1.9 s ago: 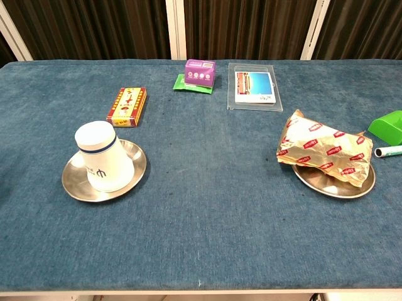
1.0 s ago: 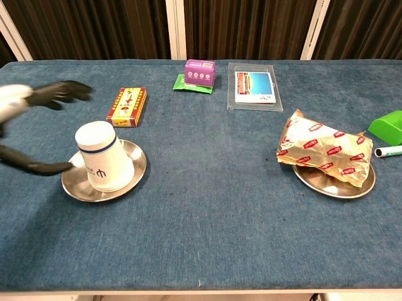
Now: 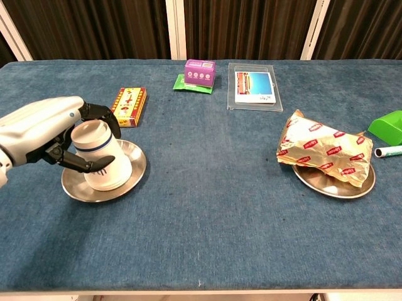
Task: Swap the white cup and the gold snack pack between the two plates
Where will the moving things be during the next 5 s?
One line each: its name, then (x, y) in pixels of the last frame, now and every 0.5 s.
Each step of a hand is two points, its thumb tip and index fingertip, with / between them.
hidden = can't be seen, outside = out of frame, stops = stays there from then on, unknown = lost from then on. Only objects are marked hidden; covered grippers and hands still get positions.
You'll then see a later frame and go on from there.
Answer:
white paper cup with blue stripe: (101, 156) (161, 124) (200, 122) (207, 124) stops
gold snack pack: (325, 149) (325, 149) (325, 149) (325, 149) (325, 149) (325, 146) (327, 132) (276, 150) (223, 186) (214, 193) (214, 193)
left robot hand: (114, 158)/(119, 136) (177, 128)/(178, 104) (219, 127)/(220, 104) (219, 142)/(234, 78) (107, 143)/(128, 60) (32, 151)/(48, 76) (17, 147)/(33, 72) outside outside outside outside
right robot hand: outside outside outside outside (401, 163)/(378, 90) (347, 173)/(327, 124) (341, 155)/(337, 120) (293, 175)/(283, 134) (252, 204)/(212, 147) (261, 146)/(216, 61) (239, 134)/(199, 64)

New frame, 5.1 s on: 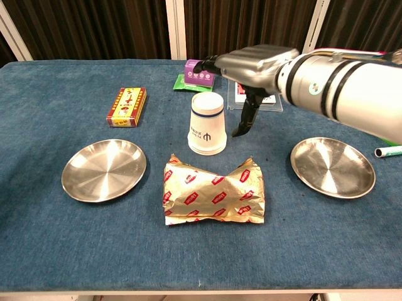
white paper cup with blue stripe: (207, 124) (210, 128) (226, 102) (291, 112) (345, 149) (341, 152) stops
gold snack pack: (214, 193) (214, 193) (214, 193) (214, 193) (214, 193) (214, 193) (214, 193) (225, 189) (223, 193) (160, 154) (112, 147)
left robot hand: outside outside outside outside outside (0, 160)/(14, 85) (104, 233)/(152, 135) (184, 235)/(219, 159) (212, 216)/(220, 175) (154, 172)/(157, 139) (104, 170)/(118, 125)
right robot hand: (233, 135)/(194, 70) (221, 139)/(201, 96) (239, 114)/(219, 68) (306, 125)/(285, 77) (361, 161)/(336, 122) (384, 161)/(337, 84) outside outside outside outside outside

